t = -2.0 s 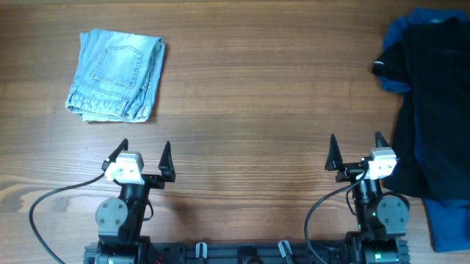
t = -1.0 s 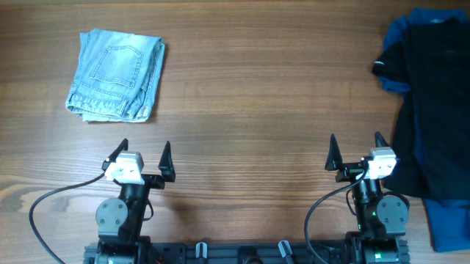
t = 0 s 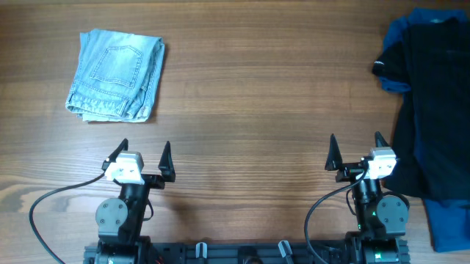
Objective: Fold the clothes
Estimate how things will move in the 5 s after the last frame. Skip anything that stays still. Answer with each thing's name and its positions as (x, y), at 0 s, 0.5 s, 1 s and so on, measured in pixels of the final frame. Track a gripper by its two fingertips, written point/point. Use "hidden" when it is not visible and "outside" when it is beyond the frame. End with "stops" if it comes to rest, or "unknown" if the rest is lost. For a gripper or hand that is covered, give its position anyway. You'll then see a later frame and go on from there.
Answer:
black shorts: (444, 109) (444, 109) (444, 109) (444, 109) (444, 109) (444, 109) (443, 107) (376, 102) (274, 102) (267, 109) (267, 109)
robot's right gripper: (335, 135)/(375, 133) (336, 133)/(378, 131) (357, 113)/(407, 108) (353, 15)/(397, 17) (401, 43)/(434, 47) (401, 49)/(427, 51) (419, 51)/(420, 51) (304, 51)/(304, 51) (186, 117)/(186, 117) (195, 125)/(195, 125) (211, 104)/(227, 100)

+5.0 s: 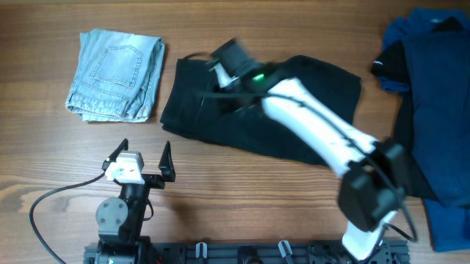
folded light blue jeans: (116, 76) (116, 76) (116, 76) (116, 76) (102, 80) (98, 82) stops
robot's left gripper: (128, 140)/(167, 142) (129, 134)/(169, 140) (122, 27)/(164, 29) (168, 64)/(168, 64) (140, 67)/(140, 67) (157, 88)/(157, 88) (188, 115)/(188, 115) (187, 118)/(187, 118) (169, 108)/(169, 108) (160, 127)/(173, 118) (165, 121)/(170, 118)
robot's right gripper: (211, 104)/(227, 100) (303, 70)/(337, 79) (304, 58)/(338, 67) (304, 58)/(338, 67) (304, 58)/(338, 67) (304, 58)/(338, 67) (304, 57)/(338, 66) (308, 127)/(342, 139) (307, 131)/(339, 140) (305, 126)/(339, 135) (305, 125)/(338, 133)

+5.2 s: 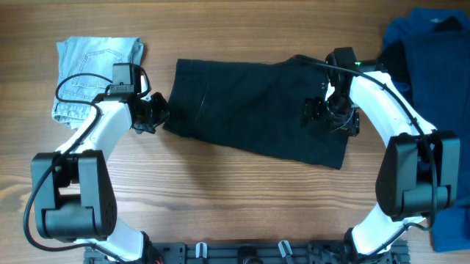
robot's left gripper: (163, 118)/(171, 113) (164, 124)/(172, 118) (171, 114)/(171, 114) (174, 113)/(174, 113) (174, 113)/(174, 113) (174, 113)/(175, 112) (174, 113)/(175, 112) (174, 113)/(176, 112) (183, 116)/(183, 115) (187, 106)/(187, 106) (189, 116)/(190, 116)
robot's right gripper: (305, 125)/(338, 133) (305, 124)/(338, 132) (309, 143)/(344, 151) (320, 151)/(340, 169) (326, 161)/(337, 174) (328, 165)/(333, 172) (326, 162)/(339, 176) (335, 164)/(335, 164) (335, 162)/(335, 163) (338, 136)/(338, 136) (339, 134)/(340, 135)

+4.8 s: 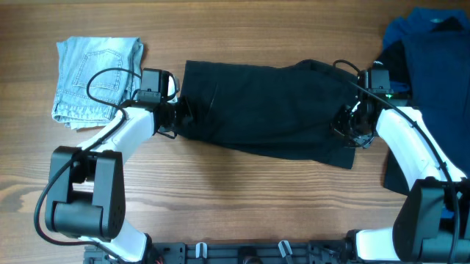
black shorts: (272, 111) (272, 111) (272, 112) (271, 117) (270, 139) (268, 143) (266, 135) (265, 115) (263, 106) stops
robot's left gripper: (193, 115)/(193, 115) (182, 122)/(182, 122) (182, 123)/(182, 123) (181, 138)/(181, 138) (183, 179)/(184, 179) (169, 134)/(169, 134) (168, 75)/(168, 75) (175, 44)/(175, 44) (169, 26)/(192, 15) (161, 69)/(163, 68) (183, 97)/(192, 94)
robot's right gripper: (339, 133)/(340, 133) (338, 141)/(339, 142) (336, 151)/(336, 152) (330, 157)/(331, 158) (331, 184)/(332, 184) (344, 136)/(345, 136) (350, 77)/(351, 78) (343, 39)/(343, 39) (321, 14)/(344, 28) (336, 73)/(349, 78) (345, 94)/(366, 101)

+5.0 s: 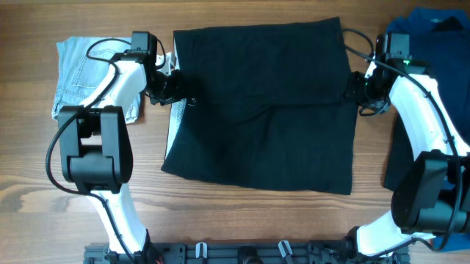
black shorts: (263, 106) (263, 106) (263, 106) (263, 106) (261, 106) (256, 106) stops
robot's left gripper: (183, 97)/(192, 94) (186, 101)/(198, 97) (194, 101)/(194, 101) (195, 102)/(195, 102) (190, 97)/(190, 97) (177, 100)/(177, 100) (177, 100)/(177, 100) (177, 100)/(177, 100) (177, 100)/(177, 100) (173, 101)/(173, 101) (163, 103)/(177, 97)
robot's right gripper: (345, 94)/(366, 101) (345, 100)/(368, 108) (345, 102)/(368, 110) (345, 102)/(368, 110) (344, 101)/(369, 110) (354, 95)/(368, 100) (360, 103)/(360, 103) (352, 112)/(352, 112) (349, 113)/(349, 113) stops

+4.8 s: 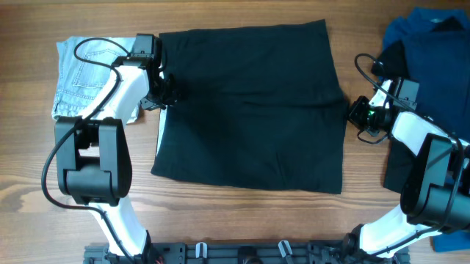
robot's left gripper: (170, 100)/(170, 100) (180, 78)/(181, 78) (186, 82)/(187, 82) (187, 51)/(187, 51) (192, 58)/(192, 58) (181, 52)/(181, 52) (159, 134)/(171, 129) (162, 143)/(181, 135) (158, 145)/(177, 136) stops
robot's right gripper: (348, 114)/(348, 114) (355, 76)/(358, 77) (331, 89)/(331, 89) (341, 48)/(342, 48) (322, 32)/(326, 33) (332, 29)/(354, 34) (338, 136)/(365, 156) (329, 171)/(348, 192) (346, 172)/(359, 195) (343, 181)/(355, 203) (344, 179)/(354, 198)

